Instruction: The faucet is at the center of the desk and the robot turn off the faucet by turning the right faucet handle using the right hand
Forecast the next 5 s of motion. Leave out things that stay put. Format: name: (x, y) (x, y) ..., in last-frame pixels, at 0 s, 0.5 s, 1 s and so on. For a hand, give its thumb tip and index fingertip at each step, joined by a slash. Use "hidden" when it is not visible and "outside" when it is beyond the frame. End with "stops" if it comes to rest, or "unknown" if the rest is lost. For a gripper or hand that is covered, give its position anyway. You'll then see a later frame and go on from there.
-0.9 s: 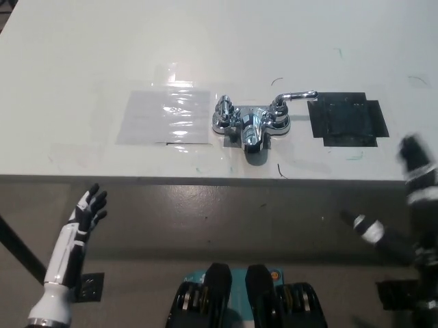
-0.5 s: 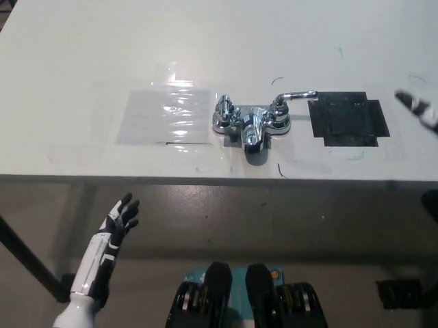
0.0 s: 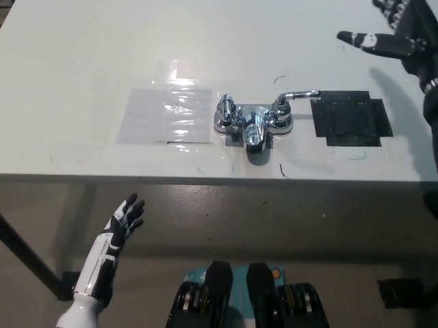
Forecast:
chrome faucet lever handle: (296, 99) (296, 99) (295, 99) (295, 99) (295, 99) (295, 99) (295, 99) (294, 99) (291, 100) (289, 102) (286, 104)
right robot hand: (338, 35)/(366, 0) (311, 42)/(333, 0) (298, 62)/(316, 13) (268, 76)/(282, 28) (269, 86)/(281, 38) (282, 89)/(295, 43) (281, 97)/(294, 53) (280, 105)/(291, 63) (272, 107)/(283, 65) (269, 113)/(279, 68) (265, 121)/(274, 71)

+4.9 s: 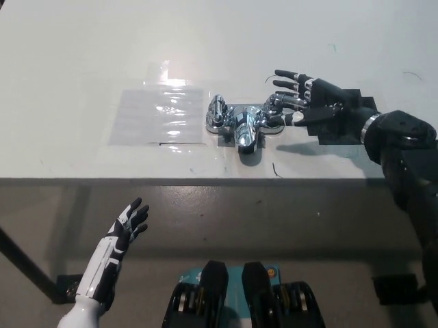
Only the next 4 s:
chrome faucet lever handle: (287, 104) (282, 105) (277, 106) (274, 106) (276, 106) (278, 105) stops
right robot hand: (268, 121)/(275, 72) (253, 122)/(272, 67) (240, 118)/(275, 64) (235, 115)/(279, 62) (239, 102)/(296, 56) (259, 79)/(333, 38) (327, 94)/(415, 61) (341, 205)/(416, 170) (320, 262)/(383, 199)

